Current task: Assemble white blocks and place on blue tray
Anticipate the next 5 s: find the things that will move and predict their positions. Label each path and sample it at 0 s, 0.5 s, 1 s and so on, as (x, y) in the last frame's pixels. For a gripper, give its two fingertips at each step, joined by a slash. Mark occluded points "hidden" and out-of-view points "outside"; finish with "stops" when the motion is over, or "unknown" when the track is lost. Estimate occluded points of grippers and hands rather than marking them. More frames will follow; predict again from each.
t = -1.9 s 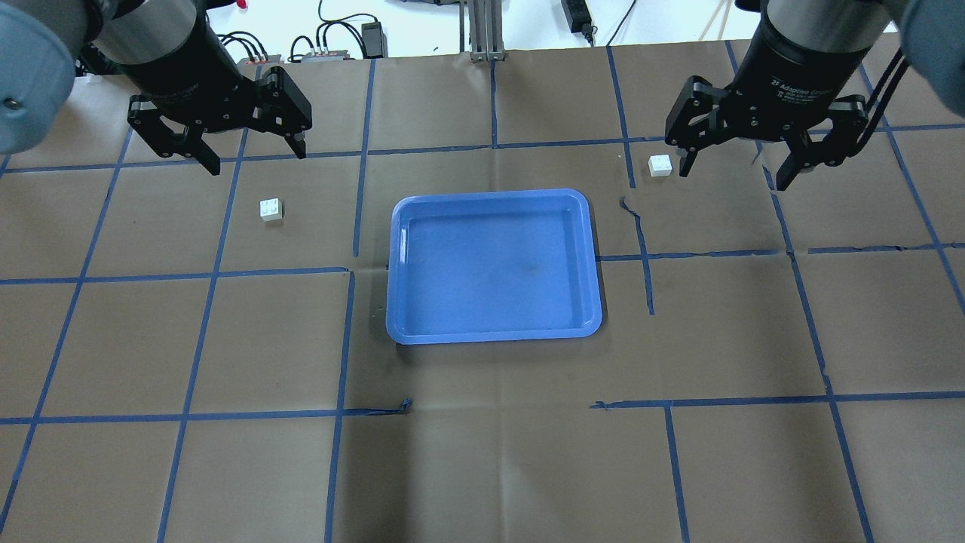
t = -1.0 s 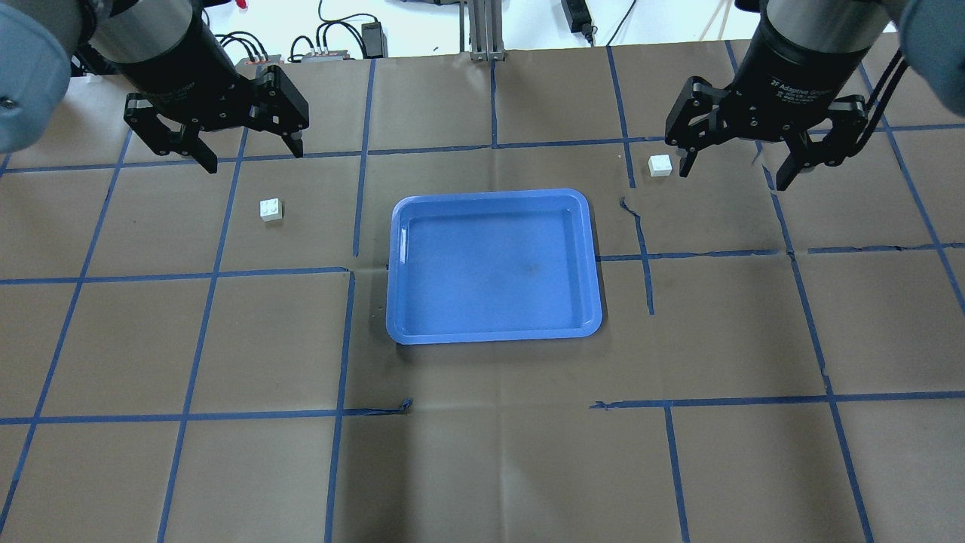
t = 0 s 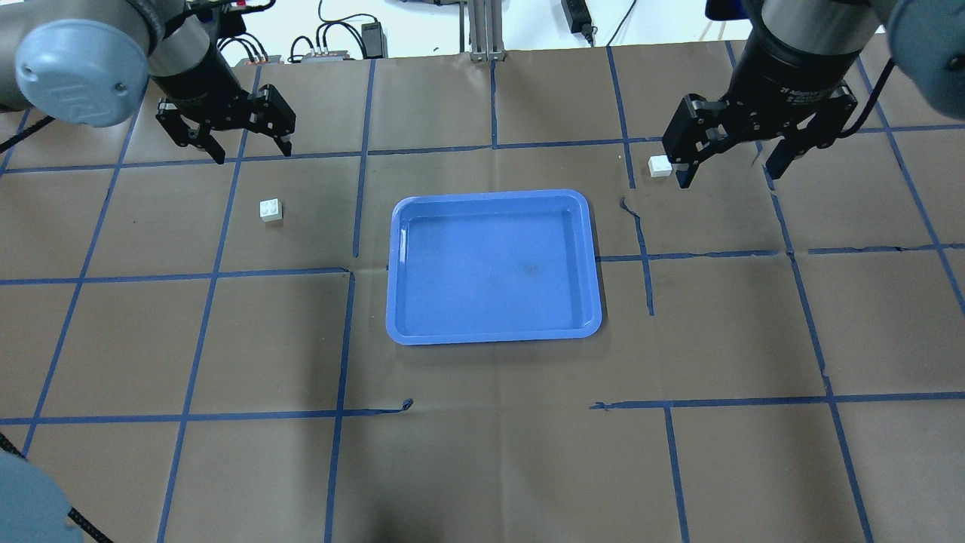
white block: (271, 210) (271, 210) (271, 210) (271, 210) (272, 210) (273, 211) (273, 211) hidden hidden (472, 258) hidden
robot's left gripper: (223, 158)/(284, 150) (229, 174)/(280, 168) (246, 195)/(293, 189) (254, 201)/(297, 195) (269, 207)/(290, 204) (265, 202)/(283, 203) (295, 208)/(308, 217) (380, 207)/(384, 224) (448, 227)/(448, 245) (474, 247)/(475, 265) (479, 254)/(480, 271)
robot's right gripper: (684, 181)/(766, 173) (697, 182)/(750, 141) (727, 171)/(740, 116) (756, 119)/(749, 66) (729, 102)/(711, 57) (695, 136)/(675, 97) (680, 169)/(664, 131) (672, 181)/(659, 142) (667, 189)/(655, 151) (663, 186)/(655, 158) (662, 178)/(657, 158)

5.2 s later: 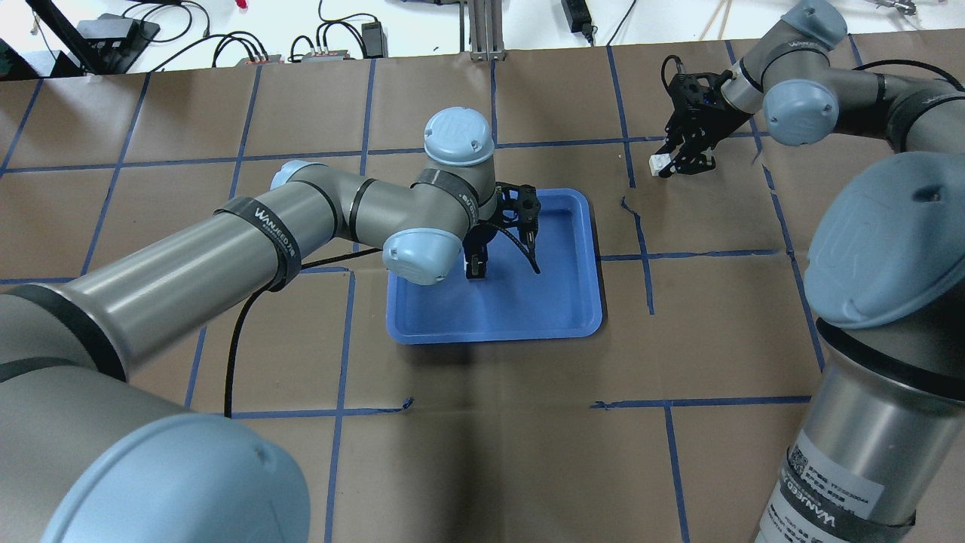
white block: (660, 164) (663, 154) (672, 127) (670, 127) (655, 136) (578, 173) (521, 212) (505, 241) (498, 254) (494, 259) (492, 262)
robot's left gripper: (479, 253)/(480, 275) (477, 230)/(479, 272) (450, 202)/(459, 250) (375, 213)/(399, 259) (324, 204)/(385, 230) (303, 203)/(378, 205) (301, 188)/(376, 186) stops
robot's right gripper: (662, 174)/(658, 159) (665, 164)/(661, 148) (673, 138)/(669, 122) (680, 123)/(675, 104) (658, 150)/(655, 131) (574, 184)/(575, 165) (513, 227)/(516, 208) (507, 253)/(509, 234) (497, 266)/(499, 247) (493, 270)/(495, 251) (494, 276)/(495, 257)

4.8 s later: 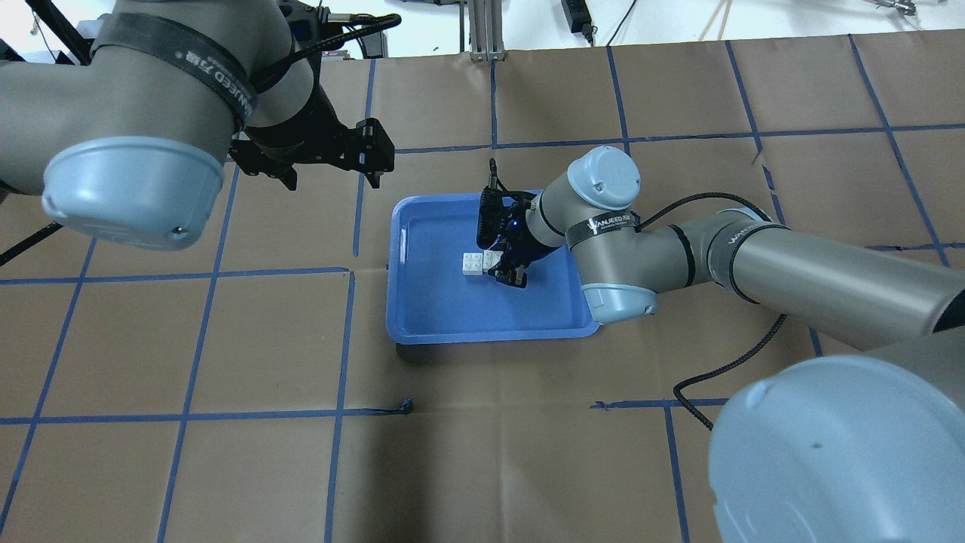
robot's left gripper: (299, 183)/(374, 180) (299, 183)/(374, 181) (299, 182)/(375, 180) (300, 181)/(375, 179) (301, 176)/(376, 172) (301, 167)/(375, 162) (293, 163)/(367, 158) (287, 162)/(361, 155) (283, 155)/(356, 147) (266, 151)/(340, 140) (266, 153)/(340, 142)
robot's right gripper: (493, 272)/(495, 254) (495, 279)/(496, 260) (494, 279)/(495, 260) (493, 277)/(494, 259) (492, 276)/(494, 257) (492, 276)/(494, 257) (492, 276)/(494, 258) (492, 278)/(494, 257) (491, 279)/(494, 254) (492, 283)/(498, 240) (489, 257)/(500, 210)

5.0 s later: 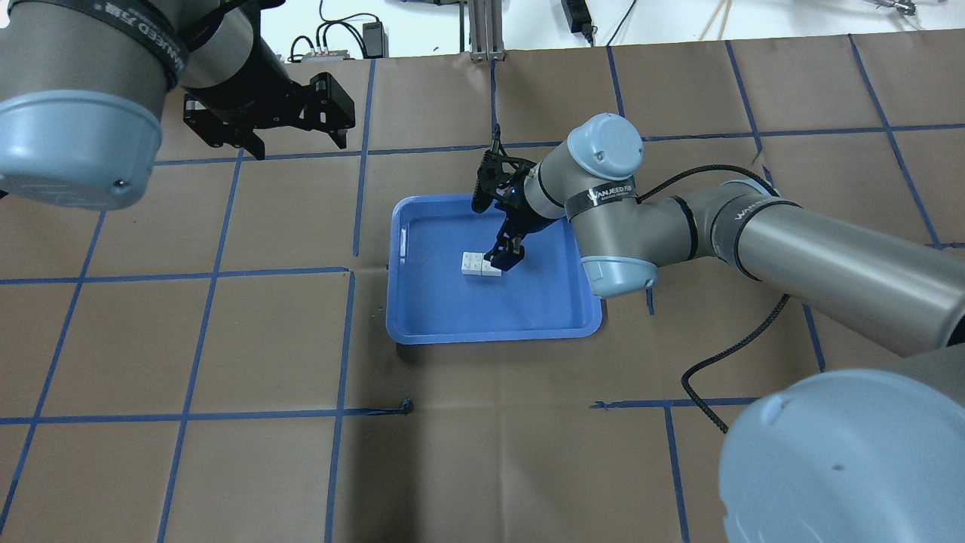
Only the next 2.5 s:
robot's right gripper: (490, 257)/(500, 210) (518, 232)/(533, 187) (585, 198)/(612, 158) (653, 177)/(710, 153) (690, 163)/(774, 162) (670, 166)/(755, 169)

